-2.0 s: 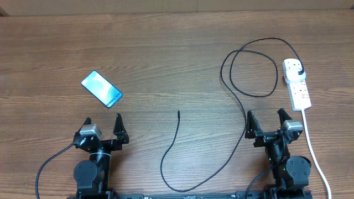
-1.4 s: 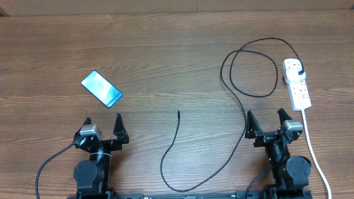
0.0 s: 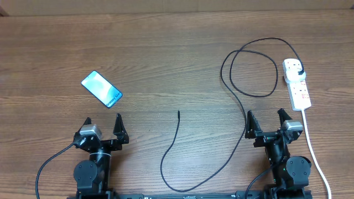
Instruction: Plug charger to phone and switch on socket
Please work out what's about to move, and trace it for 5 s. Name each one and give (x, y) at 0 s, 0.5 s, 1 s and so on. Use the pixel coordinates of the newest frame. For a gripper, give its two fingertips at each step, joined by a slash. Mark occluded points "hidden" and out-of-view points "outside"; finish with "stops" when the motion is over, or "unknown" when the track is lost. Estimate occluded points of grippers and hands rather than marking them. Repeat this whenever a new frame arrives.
robot's left gripper: (90, 119)/(118, 115) (90, 119)/(118, 115) (90, 119)/(118, 115) (93, 118)/(121, 116) (78, 118)/(112, 116) (69, 103)/(105, 99) (66, 79)/(102, 74) (76, 74)/(110, 68) (87, 80)/(117, 71) (80, 87)/(108, 71) (74, 86)/(100, 67)

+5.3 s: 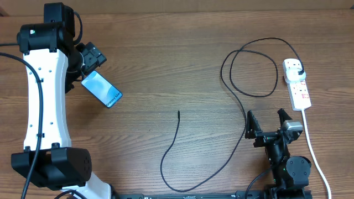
robot's left gripper: (74, 86)/(98, 65) (74, 85)/(98, 64) (79, 85)/(102, 66) (87, 91)/(109, 75) (83, 91)/(105, 76) (85, 93)/(106, 78) (88, 92)/(109, 77) (92, 93)/(112, 78) (93, 97)/(113, 82) stops

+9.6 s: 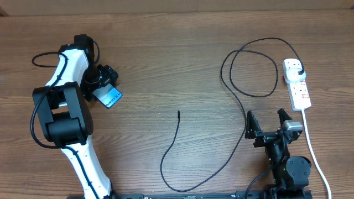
blue-screen smartphone: (102, 89) (102, 89) (102, 89) (101, 89) (101, 90) (101, 90) (101, 90) (101, 90) (102, 87) (101, 77) (119, 72)
robot's left gripper: (95, 99)/(113, 84) (95, 99)/(112, 85) (96, 99)/(112, 85) (96, 99)/(111, 86) (97, 98)/(111, 86) (97, 98)/(111, 86) (97, 98)/(110, 86) (97, 98)/(110, 86) (96, 95)/(109, 83) (96, 84)/(109, 71) (121, 75)/(130, 58)

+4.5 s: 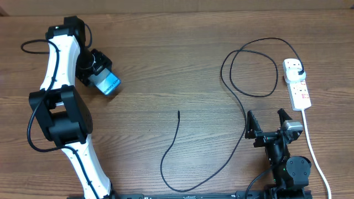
blue-screen smartphone: (101, 77) (119, 72) (138, 67) (149, 64) (155, 63) stops
robot's left gripper: (96, 84)/(109, 71) (121, 75)/(130, 58) (140, 74)/(144, 54) (152, 72)/(155, 50) (156, 70)/(158, 49) stops

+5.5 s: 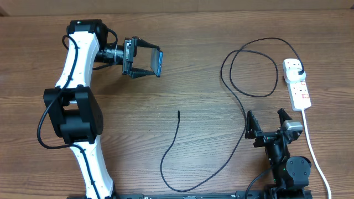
blue-screen smartphone: (157, 62) (157, 62) (157, 62) (157, 62) (155, 66) (153, 69) (152, 71) (152, 71) (152, 72) (150, 73) (148, 75)
robot's left gripper: (156, 70)/(158, 48) (156, 70)/(158, 48) (156, 70)/(158, 48) (156, 70)/(158, 48) (154, 73)/(158, 53) (150, 78)/(157, 58) (150, 78)/(156, 59) (150, 79)/(156, 59) (149, 79)/(156, 60) (148, 80)/(155, 61) (145, 83)/(153, 64)
robot's right gripper: (251, 112)/(279, 110) (251, 112)/(279, 110) (251, 112)/(279, 110) (251, 112)/(279, 110) (251, 112)/(280, 110) (251, 112)/(280, 110) (249, 112)/(276, 108) (253, 109)/(281, 106) (247, 87)/(274, 86) (220, 74)/(237, 77) (216, 72)/(230, 78)

